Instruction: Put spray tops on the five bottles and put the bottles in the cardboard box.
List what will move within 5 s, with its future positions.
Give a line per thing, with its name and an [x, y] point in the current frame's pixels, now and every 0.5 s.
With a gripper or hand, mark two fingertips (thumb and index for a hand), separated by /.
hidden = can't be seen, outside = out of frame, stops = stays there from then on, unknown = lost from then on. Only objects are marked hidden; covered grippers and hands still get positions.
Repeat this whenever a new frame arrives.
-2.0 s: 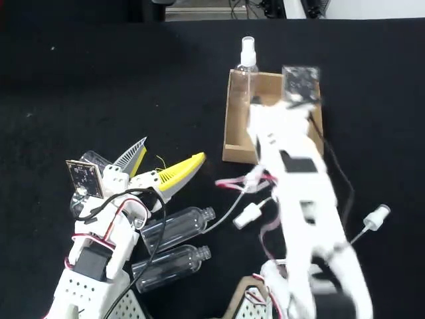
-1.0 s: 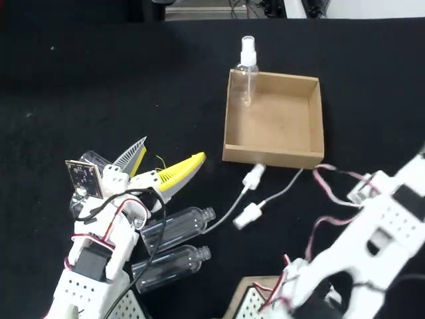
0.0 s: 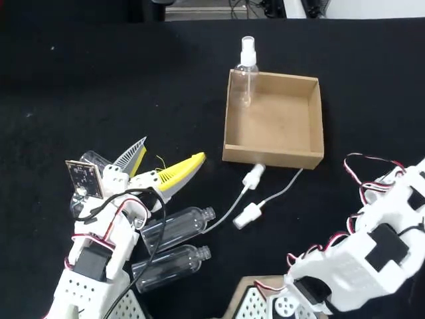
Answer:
white spray top: hidden hidden [285, 204] [249, 191] [204, 175] [169, 163] stops
clear plastic bottle: [177, 230] [177, 230] [177, 230] [177, 230] [177, 230] [177, 230] [177, 230] [176, 230] [176, 230] [175, 230] [180, 221]
clear plastic bottle: [109, 176] [109, 176] [109, 176] [109, 176] [109, 176] [109, 176] [109, 176] [109, 176] [109, 176] [109, 175] [113, 167]
left gripper: [146, 138]/[205, 154] [146, 138]/[205, 154] [114, 141]/[172, 141] [88, 152]/[143, 140] [66, 164]/[118, 141] [48, 174]/[97, 143] [39, 179]/[87, 144] [14, 192]/[58, 149] [10, 194]/[50, 148] [7, 195]/[45, 147] [7, 195]/[45, 147]
right gripper: [373, 212]/[384, 221] [359, 185]/[371, 192] [294, 173]/[308, 175] [243, 161]/[257, 161] [198, 149]/[212, 147] [164, 146]/[178, 140] [170, 183]/[186, 162] [169, 222]/[182, 195] [172, 236]/[176, 207] [175, 243]/[172, 216] [178, 233]/[178, 208]

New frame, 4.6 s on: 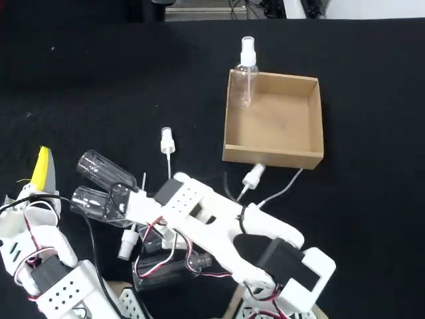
clear plastic bottle: [175, 230] [182, 219] hidden hidden hidden [399, 216] hidden hidden hidden [377, 212] [373, 210]
clear plastic bottle: [110, 175] [114, 165] stops
left gripper: [7, 195]/[45, 147] [7, 195]/[45, 147] [7, 195]/[45, 147] [9, 195]/[46, 147] [9, 195]/[46, 148] [9, 195]/[46, 148] [9, 195]/[46, 148] [9, 195]/[46, 148] [9, 195]/[46, 148] [9, 195]/[46, 148] [31, 190]/[73, 153]
right gripper: [175, 242]/[171, 217] [179, 231]/[179, 206] [268, 171]/[288, 155] [361, 201]/[382, 206] [396, 206]/[418, 218] [393, 202]/[415, 208] [396, 219]/[417, 204] [393, 223]/[410, 203] [383, 227]/[399, 207] [369, 218]/[390, 204] [361, 213]/[384, 201]

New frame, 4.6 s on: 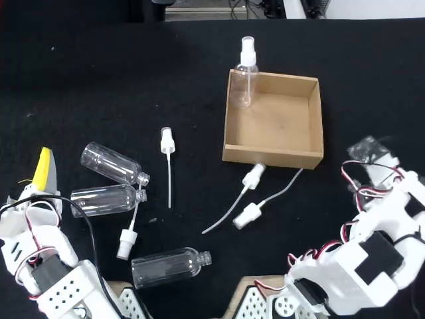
white spray top: [168, 163] [168, 163] [168, 163] [168, 163] [168, 163] [168, 163] [168, 163] [166, 162] [158, 160] [158, 160] [151, 155]
clear plastic bottle: [377, 212] [372, 209] [367, 206] [363, 203] [328, 195] [318, 196] [315, 200] [313, 203] stops
left gripper: [9, 195]/[46, 148] [36, 189]/[79, 154] [63, 182]/[112, 161] [90, 175]/[145, 167] [114, 158]/[167, 164] [125, 151]/[174, 159] [132, 147]/[177, 153] [141, 143]/[179, 149] [153, 140]/[175, 148] [152, 140]/[178, 146] [148, 134]/[164, 138]
right gripper: [366, 216]/[388, 203] [360, 213]/[383, 200] [355, 209]/[378, 198] [349, 206]/[373, 196] [315, 195]/[340, 191] [306, 196]/[331, 193] [303, 200]/[328, 197] [301, 203]/[326, 200] stops

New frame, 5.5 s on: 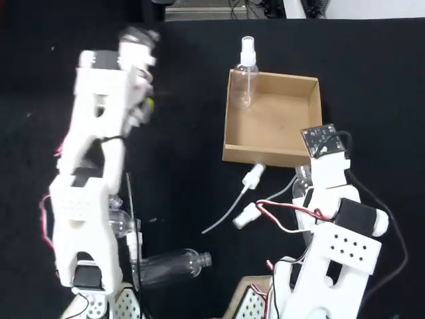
white spray top: [127, 128] hidden hidden hidden hidden hidden hidden hidden hidden [77, 101] [117, 78]
clear plastic bottle: [308, 202] [296, 198] [250, 198] [240, 199] [240, 199] [239, 190] [239, 175] [189, 156] [174, 158] [180, 163] [186, 165]
left gripper: [129, 104]/[146, 108] [34, 100]/[52, 98] outside [0, 230]/[16, 225] [0, 228]/[12, 225] outside outside outside [0, 109]/[5, 103] [61, 56]/[78, 53] [100, 38]/[121, 35]
right gripper: [296, 203]/[321, 199] [284, 200]/[309, 195] [238, 202]/[262, 192] [228, 203]/[252, 192] [228, 203]/[252, 192] [227, 193]/[250, 181] [224, 175]/[248, 163] [172, 166]/[199, 146] [157, 165]/[183, 145] [160, 169]/[190, 148] [164, 169]/[196, 149]

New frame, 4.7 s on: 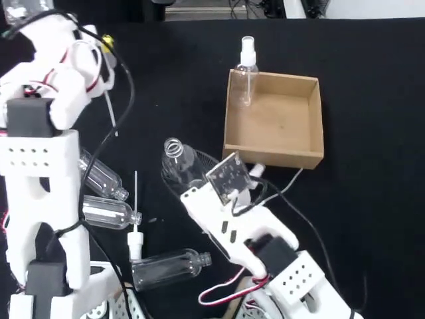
white spray top: [105, 84] [124, 75] [144, 65] [159, 68] [169, 98] hidden hidden [264, 118] [342, 118] [421, 118] [412, 128]
clear plastic bottle: [185, 166] [187, 165] [189, 164] [191, 163] [191, 163] [191, 163] [214, 154] [265, 144] [336, 140] [406, 137] [396, 145]
left gripper: [90, 41]/[108, 39] [107, 36]/[129, 33] [124, 31]/[150, 26] [140, 34]/[167, 29] [152, 66]/[179, 62] [160, 93]/[214, 94] [124, 98]/[196, 91] [95, 107]/[163, 93] [117, 135]/[179, 130] [138, 163]/[194, 167] [139, 169]/[194, 174]
right gripper: [163, 170]/[195, 150] [165, 168]/[196, 148] [167, 167]/[198, 147] [169, 165]/[199, 146] [169, 165]/[199, 146] [169, 165]/[199, 146] [192, 152]/[224, 136] [245, 135]/[278, 129] [319, 129]/[348, 136] [394, 124]/[418, 142] [386, 130]/[408, 151]

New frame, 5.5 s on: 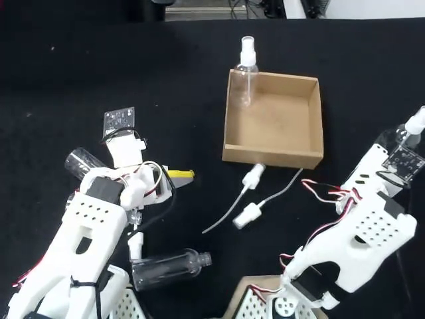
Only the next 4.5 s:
white spray top: [407, 132] [409, 135] [412, 139] hidden hidden [411, 130] [408, 103] [350, 64] [303, 67] [290, 65]
clear plastic bottle: [392, 147] [392, 149] [393, 151] [394, 152] [395, 150] [395, 147] [394, 120] [340, 84] [292, 89] [281, 86]
right gripper: [382, 133]/[404, 154] [385, 133]/[405, 156] [388, 134]/[406, 158] [392, 133]/[408, 158] [395, 130]/[412, 155] [393, 127]/[412, 151] [386, 100]/[409, 119] [327, 63]/[355, 76] [284, 67]/[310, 79] [274, 65]/[300, 75]
human hand: outside outside outside outside outside outside outside outside [327, 318]/[323, 312] [308, 318]/[298, 307]

